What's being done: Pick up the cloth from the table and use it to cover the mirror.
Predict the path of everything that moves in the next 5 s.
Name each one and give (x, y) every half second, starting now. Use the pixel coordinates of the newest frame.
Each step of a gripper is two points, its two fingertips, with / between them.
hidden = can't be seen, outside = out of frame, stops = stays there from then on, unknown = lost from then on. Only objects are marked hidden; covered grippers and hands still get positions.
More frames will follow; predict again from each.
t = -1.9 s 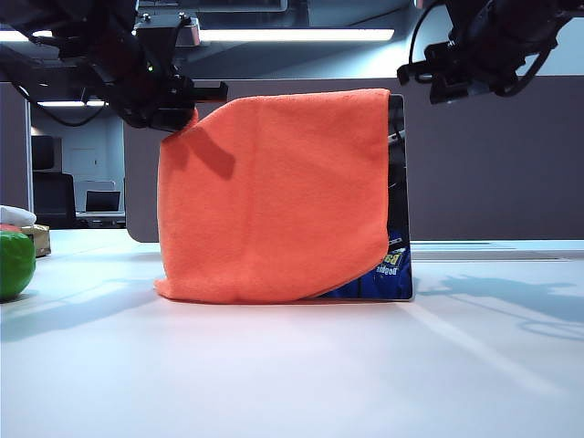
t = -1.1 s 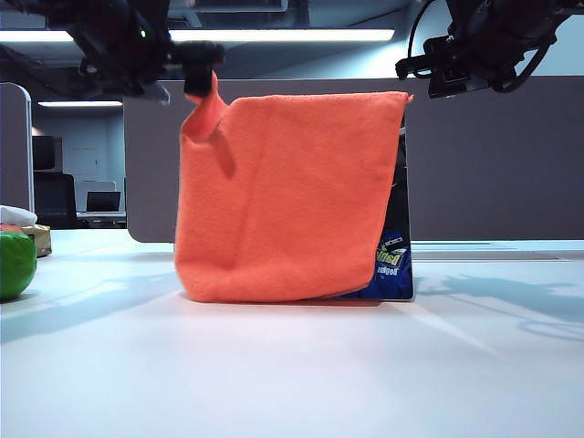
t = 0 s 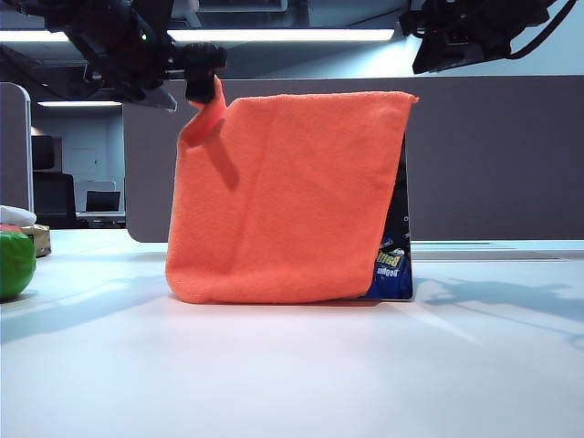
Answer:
orange cloth: (282, 193) (279, 194) (277, 194) (276, 194) (276, 194) (278, 194) (296, 193) (311, 193) (318, 179) (319, 187) (317, 191)
robot's left gripper: (178, 102)/(218, 101) (179, 115)/(218, 115) (198, 114)/(200, 114) (203, 110)/(205, 110) (203, 110)/(205, 110) (203, 112)/(204, 112) (204, 112)/(206, 112) (205, 112)/(207, 112) (207, 100)/(208, 100) (208, 99)/(208, 99) (193, 101)/(211, 100)
robot's right gripper: (414, 69)/(428, 68) (405, 74)/(424, 73) (399, 79)/(419, 79) (387, 96)/(410, 95) (387, 98)/(407, 98) (401, 99)/(402, 99) (420, 89)/(421, 89) (425, 81)/(426, 81) (427, 60)/(428, 60) (433, 76)/(434, 76) (435, 86)/(436, 86)

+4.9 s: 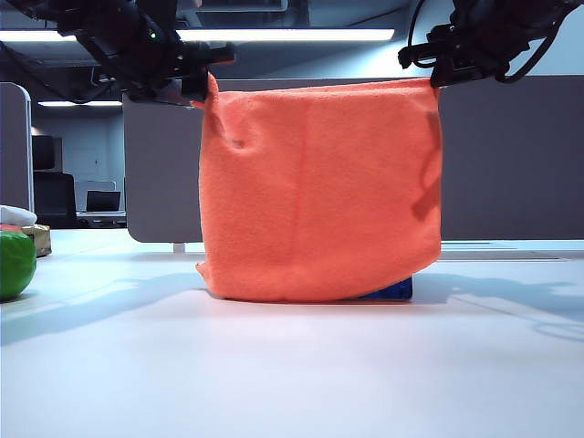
orange cloth: (318, 190) (311, 193) (304, 195) (302, 192) (303, 194) (302, 195) stops
robot's left gripper: (197, 101)/(210, 100) (191, 105)/(212, 104) (173, 110)/(202, 110) (167, 95)/(204, 95) (168, 85)/(205, 83) (160, 84)/(203, 82) (152, 81)/(196, 80) (152, 80)/(196, 80) (152, 80)/(196, 80) (131, 78)/(176, 80) (120, 77)/(167, 81)
robot's right gripper: (435, 83)/(435, 83) (437, 93)/(438, 93) (434, 105)/(450, 102) (434, 110)/(451, 107) (431, 104)/(448, 101) (411, 89)/(432, 87) (401, 95)/(422, 93) (397, 105)/(417, 104) (404, 104)/(409, 103) stops

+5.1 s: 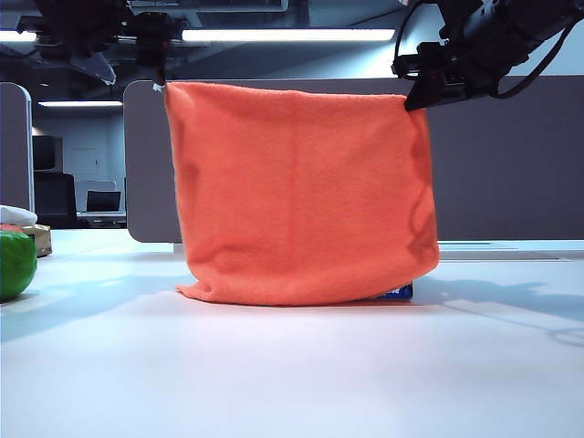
robot's left gripper: (117, 77)/(164, 81) (83, 69)/(134, 79) (69, 66)/(121, 79) (69, 66)/(119, 76) (61, 54)/(97, 58) outside outside outside outside outside outside
robot's right gripper: (406, 108)/(408, 108) (406, 109)/(408, 108) (399, 105)/(429, 102) (431, 81)/(467, 74) (486, 54)/(507, 47) outside outside outside outside outside outside

